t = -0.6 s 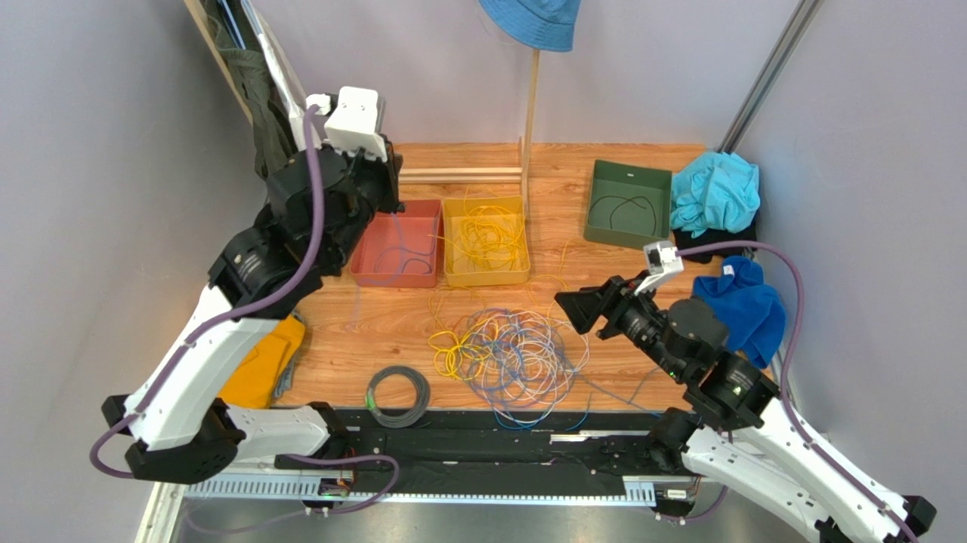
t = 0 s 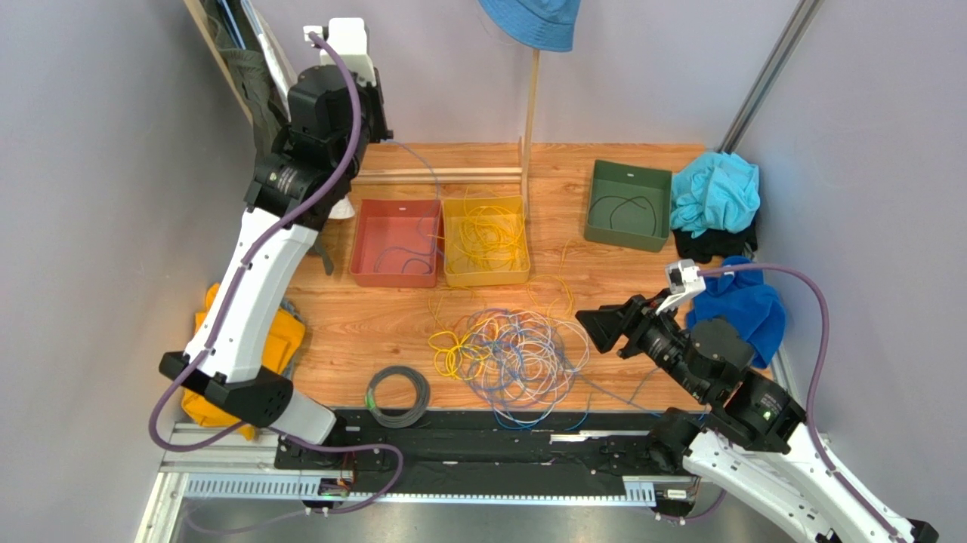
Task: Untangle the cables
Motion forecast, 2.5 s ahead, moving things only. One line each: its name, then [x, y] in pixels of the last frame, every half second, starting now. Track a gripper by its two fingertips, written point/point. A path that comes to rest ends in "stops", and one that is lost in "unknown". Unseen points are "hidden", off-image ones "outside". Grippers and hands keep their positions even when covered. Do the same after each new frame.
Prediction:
thin blue cable: [417, 223] [396, 231] [402, 246] stops
robot's left gripper: [373, 100]/[373, 100] [377, 98]/[377, 98] [397, 181]/[397, 181] [378, 202]/[419, 197] [379, 204]/[425, 200] [411, 312]/[454, 318]
robot's right gripper: [576, 313]/[596, 311] [578, 315]/[599, 313] [574, 322]/[595, 320] [572, 326]/[592, 324] [568, 326]/[587, 325] [572, 333]/[591, 332]

